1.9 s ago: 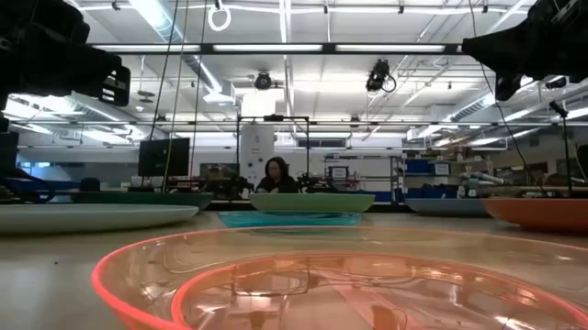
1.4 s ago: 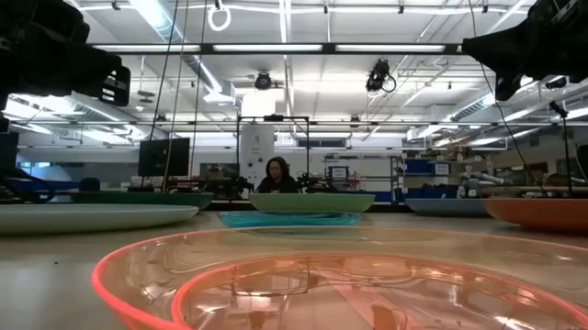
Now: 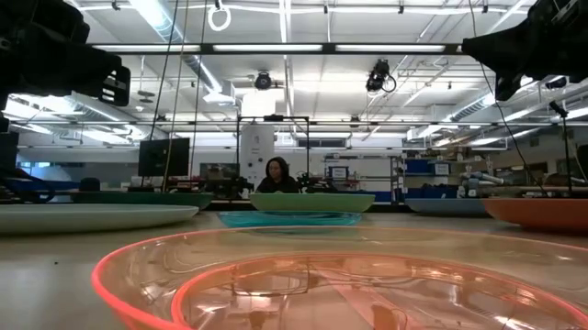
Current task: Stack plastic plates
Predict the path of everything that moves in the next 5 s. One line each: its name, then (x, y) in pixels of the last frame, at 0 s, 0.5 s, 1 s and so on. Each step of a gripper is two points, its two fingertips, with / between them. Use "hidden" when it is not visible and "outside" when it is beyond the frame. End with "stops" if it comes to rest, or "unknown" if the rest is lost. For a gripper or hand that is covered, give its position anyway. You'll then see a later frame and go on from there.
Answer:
opaque orange plate: (557, 214) (557, 214) (557, 214) (557, 214) (557, 214) (557, 214) (557, 214) (557, 214) (557, 214) (551, 214) (521, 193)
robot's right gripper: (462, 45)/(460, 48) (462, 40)/(461, 43) outside outside/(516, 4) outside outside outside outside/(562, 154) outside/(560, 156) outside outside

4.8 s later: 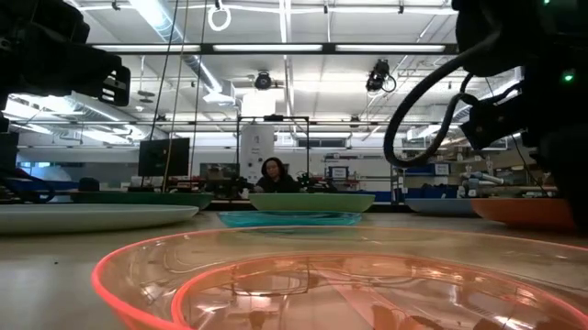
opaque orange plate: (545, 214) (484, 163) (447, 151) (450, 166) (452, 181) (456, 192) (458, 199) (458, 199) (455, 192) hidden (318, 182)
blue-grey plate: (458, 206) (458, 206) (458, 206) (458, 203) (458, 200) (458, 204) (458, 206) (458, 206) (456, 200) (357, 158) (326, 174)
robot's right gripper: outside (480, 148)/(480, 148) (434, 149)/(434, 149) (449, 192)/(449, 192) (446, 192)/(446, 185) (449, 180)/(449, 175) (442, 189)/(441, 182) (449, 210)/(449, 203) (450, 200)/(450, 198) (375, 153)/(374, 152) (350, 189)/(349, 187)

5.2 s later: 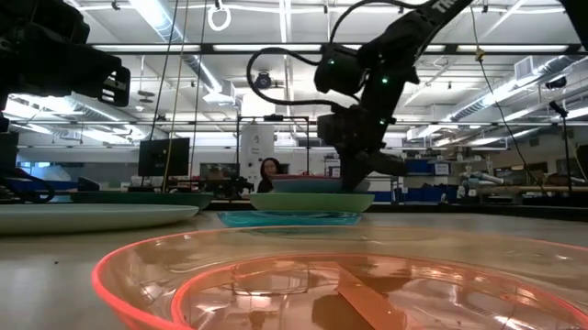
opaque orange plate: (318, 182) (309, 191) stops
robot's left gripper: (114, 61)/(104, 57) (114, 61)/(104, 58) (114, 61)/(104, 58) (114, 61)/(104, 58) (114, 61)/(104, 57) (114, 61)/(104, 57) (114, 62)/(104, 58) (115, 65)/(105, 62) (117, 61)/(108, 58) outside (147, 6)/outside
robot's right gripper: (340, 191)/(339, 189) (330, 205)/(327, 202) (323, 166)/(319, 158) (293, 113)/(300, 110) (276, 61)/(287, 72) outside outside (225, 3)/(231, 25) (230, 24)/(231, 45) (232, 25)/(232, 47) (241, 29)/(240, 47)

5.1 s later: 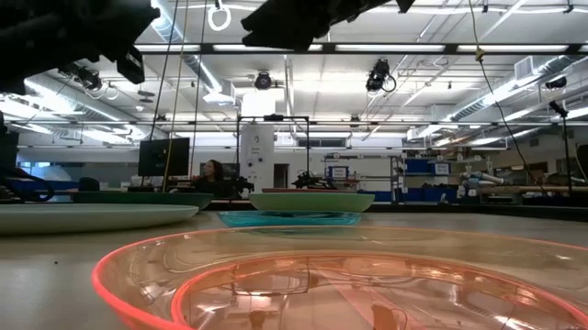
light green plate: (311, 203) (311, 203) (311, 203) (311, 203) (311, 203) (311, 203) (311, 203) (311, 203) (311, 203) (296, 192) (257, 164)
robot's left gripper: (155, 10)/(149, 3) (222, 33)/(218, 22) (246, 70)/(246, 56) (257, 86)/(259, 74) (296, 109)/(299, 102) (331, 142)/(338, 138) (332, 180)/(337, 183) (327, 180)/(331, 184) (319, 201)/(324, 205) (319, 211)/(320, 213) (292, 167)/(292, 168)
robot's right gripper: (244, 22)/(243, 40) (248, 5)/(248, 22) (250, 6)/(249, 25) (255, 15)/(253, 34) outside/(281, 11) (360, 35)/(356, 51) (409, 104)/(400, 118) (424, 92)/(412, 110) (419, 81)/(408, 101) stops

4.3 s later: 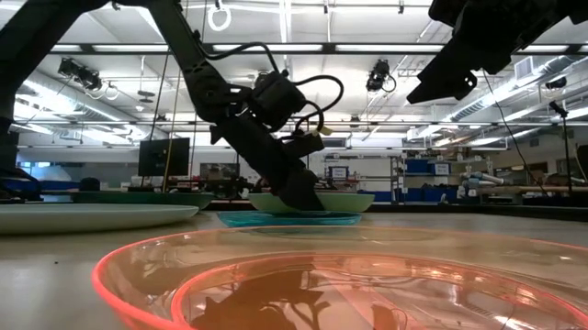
opaque orange plate: (310, 194) hidden hidden hidden hidden hidden (147, 186) (147, 186) (149, 186) hidden hidden
light green plate: (311, 203) (272, 175) (233, 148) (163, 174) (141, 182) (147, 189) (152, 194) (152, 194) (154, 195) hidden hidden
dark green plate: (142, 202) (142, 202) (142, 202) (142, 202) (142, 202) (148, 202) (152, 203) (152, 203) (154, 203) (123, 175) (84, 140)
robot's left gripper: (319, 210)/(323, 215) (311, 192)/(311, 193) (267, 139)/(268, 140) (209, 175)/(210, 176) (191, 189)/(193, 191) (196, 193)/(200, 196) (199, 181)/(209, 185) (193, 193)/(204, 198) (195, 204)/(200, 207) (196, 157)/(197, 158) (74, 119)/(69, 120)
robot's right gripper: (418, 81)/(408, 101) (422, 80)/(411, 102) (420, 77)/(411, 102) (422, 74)/(414, 102) (408, 87)/(402, 108) (402, 72)/(393, 96) (403, 73)/(394, 97) (404, 74)/(395, 99) (398, 79)/(391, 102) (387, 85)/(389, 102) (383, 25)/(384, 56)

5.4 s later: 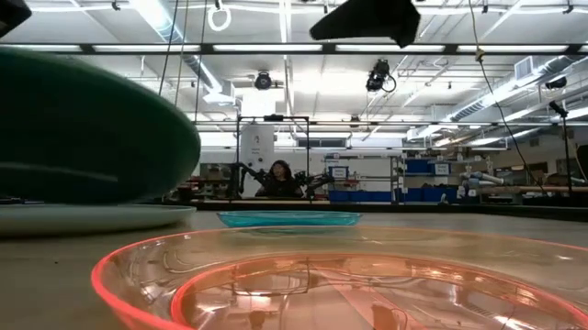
opaque orange plate: hidden (66, 176) (66, 176) (66, 176) (66, 176) (59, 169) (53, 167) (48, 168) stops
light green plate: hidden (61, 184) (61, 184) (61, 184) (61, 184) (56, 181) (52, 180) (48, 180) stops
dark green plate: (57, 127) (60, 183) (61, 194) (61, 194) (61, 194) (56, 195) (52, 195) (48, 195) stops
pale grey-green plate: (72, 219) (72, 219) (72, 219) (72, 219) (72, 219) (69, 220) (66, 220) (63, 221) stops
translucent teal plate: (289, 220) (289, 220) (289, 220) (289, 220) (289, 220) (289, 220) (289, 220) (289, 220) (277, 206) (218, 135) (158, 64)
robot's left gripper: outside outside outside (42, 46)/(24, 38) (118, 160)/(118, 165) (121, 196)/(122, 199) (105, 168)/(102, 165) (92, 10)/outside outside outside outside
robot's right gripper: (298, 1)/(312, 39) (264, 106)/(274, 115) (288, 193)/(290, 183) (303, 208)/(304, 197) (295, 200)/(298, 192) (304, 198)/(304, 189) (302, 206)/(296, 192) (307, 218)/(302, 212) (324, 236)/(320, 230) (271, 159)/(271, 159) (178, 47)/(178, 47)

